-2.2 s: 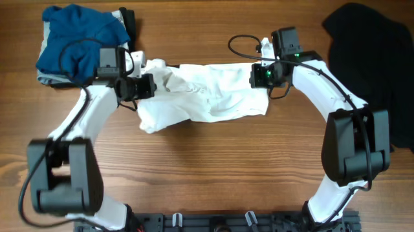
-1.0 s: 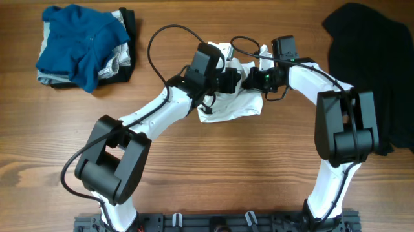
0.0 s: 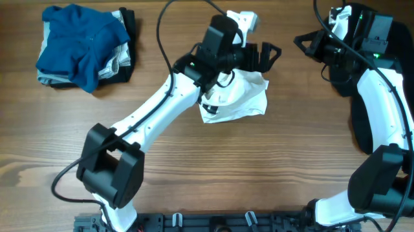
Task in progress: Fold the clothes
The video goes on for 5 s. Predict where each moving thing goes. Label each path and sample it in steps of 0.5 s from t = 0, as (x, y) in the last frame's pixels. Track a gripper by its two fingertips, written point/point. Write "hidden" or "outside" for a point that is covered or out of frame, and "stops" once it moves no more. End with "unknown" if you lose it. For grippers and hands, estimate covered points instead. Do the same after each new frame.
white T-shirt with black print: (233, 92) (232, 92) (232, 92) (232, 91) (233, 90) (233, 90) (235, 90) (239, 88) (241, 87) (241, 87) (228, 84)
robot's left gripper: (252, 47)/(280, 53) (184, 28)/(212, 23) (116, 52)/(142, 36) (116, 52)/(142, 37) (115, 52)/(142, 37) (115, 52)/(141, 37) (115, 53)/(142, 38) (115, 53)/(142, 38) (120, 56)/(148, 43) (195, 77)/(221, 86) (212, 88)/(236, 102)
robot's right gripper: (293, 41)/(294, 42) (258, 58)/(271, 61) (219, 91)/(229, 88) (238, 89)/(238, 89) (270, 123)/(272, 124) (256, 67)/(276, 70) (251, 68)/(259, 69) (269, 45)/(270, 45) (264, 43)/(291, 48) (275, 44)/(303, 51) (285, 46)/(313, 54)

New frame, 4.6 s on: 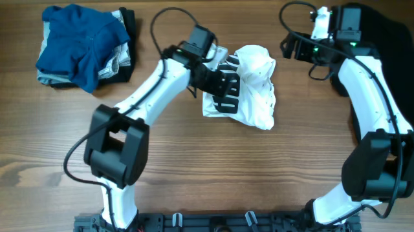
white T-shirt with black print: (241, 87) (225, 83) (209, 79) (200, 77) (196, 75) (187, 71) (148, 28) hidden (34, 29) (62, 41) (69, 44)
robot's left gripper: (204, 80)/(230, 90) (208, 87)/(231, 102) (152, 67)/(176, 83) (210, 70)/(229, 93) (201, 79)/(219, 101) (199, 81)/(199, 82) (150, 16)/(151, 16) outside (16, 15)/(18, 15) (66, 22)/(76, 24) (114, 21)/(144, 25)

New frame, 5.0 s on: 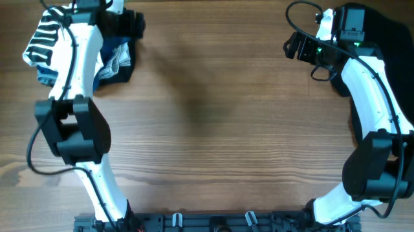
robot's left gripper: (114, 21)/(144, 25) (46, 4)/(84, 5) (80, 39)/(108, 36) (55, 11)/(93, 11) (43, 4)/(84, 3) (43, 4)/(84, 4) (43, 5)/(85, 4) (43, 5)/(84, 4) (43, 5)/(84, 4) (48, 5)/(92, 7) (35, 25)/(86, 27)
robot's right gripper: (285, 46)/(312, 56) (284, 50)/(312, 60) (284, 51)/(312, 61) (293, 42)/(325, 50) (329, 44)/(374, 47) (315, 54)/(360, 51) (290, 117)/(325, 113) (284, 121)/(317, 116) stops

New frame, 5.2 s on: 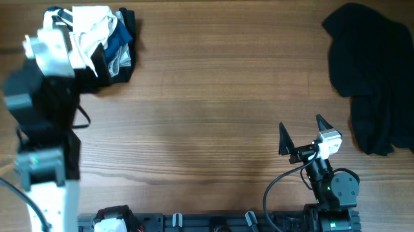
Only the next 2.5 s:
robot's left gripper: (56, 47)/(102, 46) (92, 106)/(131, 108) (103, 116)/(140, 120) (105, 117)/(142, 121) (110, 121)/(144, 125) (110, 121)/(144, 125)

